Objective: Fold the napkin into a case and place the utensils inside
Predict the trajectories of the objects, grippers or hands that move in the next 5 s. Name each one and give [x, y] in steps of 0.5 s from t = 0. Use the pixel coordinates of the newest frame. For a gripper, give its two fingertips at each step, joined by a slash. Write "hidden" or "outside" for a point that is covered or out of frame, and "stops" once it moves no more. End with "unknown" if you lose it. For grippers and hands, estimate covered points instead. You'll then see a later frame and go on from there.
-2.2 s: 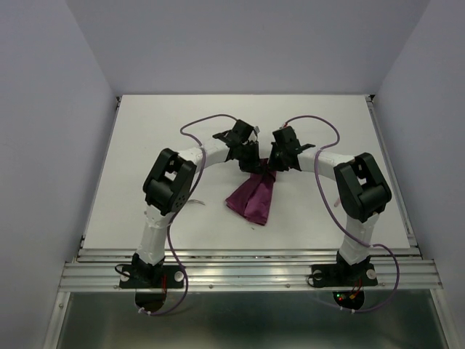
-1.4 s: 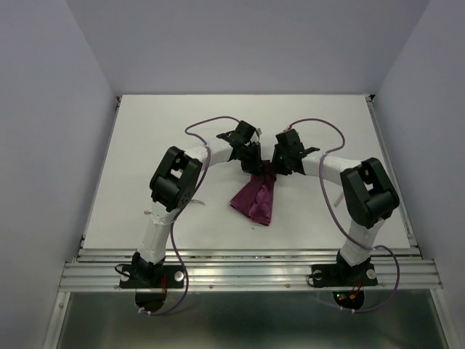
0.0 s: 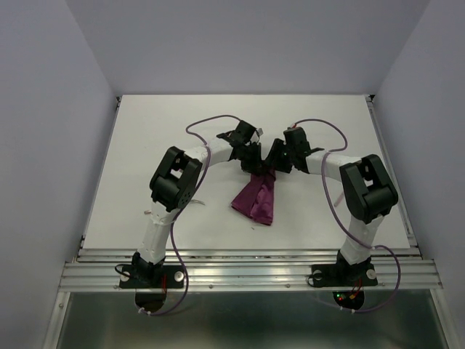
robot's left gripper: [264, 175]/[264, 175] [263, 175]/[263, 175] [254, 172]/[263, 173] [227, 187]/[240, 187] [232, 200]/[237, 199] [236, 198]/[236, 198] [245, 193]/[245, 193] [257, 197]/[262, 198] [262, 199]/[269, 201] [251, 183]/[251, 183] [258, 199]/[258, 199]

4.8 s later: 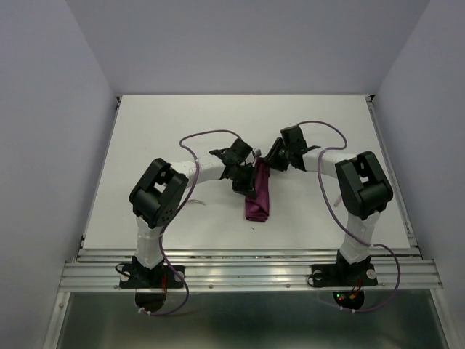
robot's left gripper: [255, 197]/[255, 197] [260, 198]/[260, 198] [262, 194]/[262, 194] [256, 195]/[256, 195] [249, 210]/[249, 210] [251, 208]/[251, 208] [260, 187]/[260, 187] [258, 195]/[258, 195] [260, 193]/[260, 193] [262, 188]/[262, 188] [257, 172]/[257, 172]
robot's right gripper: [264, 161]/[270, 165] [270, 166]/[280, 171] [268, 197]/[273, 198] [264, 210]/[271, 212] [266, 211]/[266, 211] [268, 213]/[276, 215] [269, 202]/[269, 202] [268, 218]/[268, 218] [265, 215]/[265, 215] [257, 220]/[257, 220] [255, 188]/[259, 188]

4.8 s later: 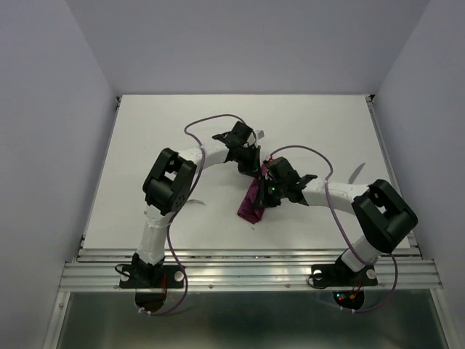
robot's left gripper: [262, 178]/[262, 178] [259, 166]/[259, 166] [256, 202]/[256, 202] [254, 205]/[254, 205] [262, 172]/[262, 172] [258, 173]/[259, 173] [256, 170]/[262, 171] [269, 170]/[278, 173] [270, 173]/[276, 176] [269, 172]/[276, 175] [272, 177]/[272, 177]
robot's right gripper: [251, 207]/[252, 207] [278, 169]/[282, 170] [280, 162]/[281, 162] [279, 166]/[279, 166] [291, 149]/[294, 150] [287, 164]/[288, 164] [277, 168]/[277, 168] [285, 169]/[288, 170] [303, 173]/[307, 175] stops

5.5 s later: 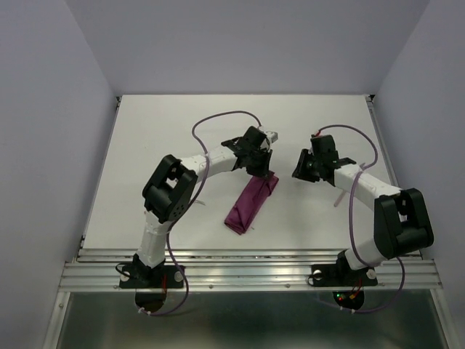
robot's right gripper: [292, 175]/[297, 176] [276, 185]/[279, 185] [285, 196]/[286, 197] [279, 197]/[279, 197] [278, 193]/[278, 193] [278, 190]/[278, 190] [277, 184]/[277, 184] [275, 183]/[275, 183] [273, 180]/[277, 181] stops

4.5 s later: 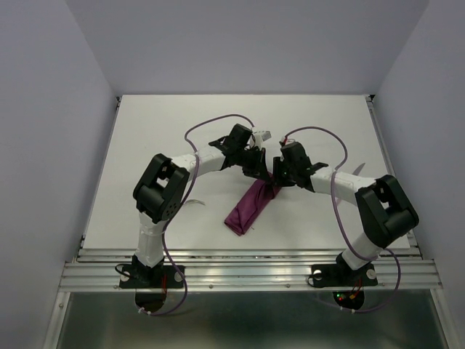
robot's left gripper: [270, 180]/[270, 180] [270, 180]/[270, 180] [271, 180]/[271, 180] [271, 179]/[271, 179] [271, 179]/[271, 179] [271, 180]/[271, 180] [270, 183]/[270, 183] [270, 183]/[270, 183] [270, 184]/[270, 184] [267, 190]/[267, 190] [268, 190]/[268, 190]
robot's right gripper: [270, 182]/[276, 181] [270, 182]/[276, 182] [273, 185]/[279, 185] [274, 186]/[280, 185] [274, 191]/[279, 190] [277, 188]/[277, 188] [273, 185]/[276, 185] [274, 182]/[274, 182] stops

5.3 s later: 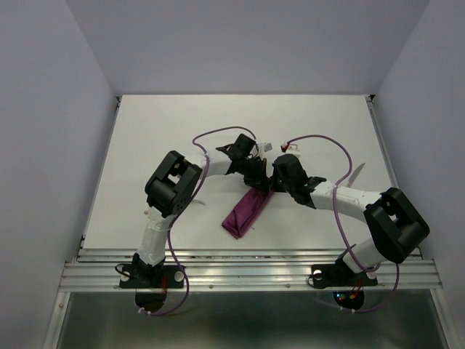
robot's left gripper: [269, 191]/[269, 191] [272, 191]/[272, 191] [266, 190]/[272, 191] [266, 186]/[266, 186] [264, 183]/[264, 183] [268, 184]/[268, 184] [272, 188]/[272, 188] [270, 188]/[270, 188] [267, 187]/[267, 187] [255, 199]/[255, 199] [265, 203]/[265, 203]

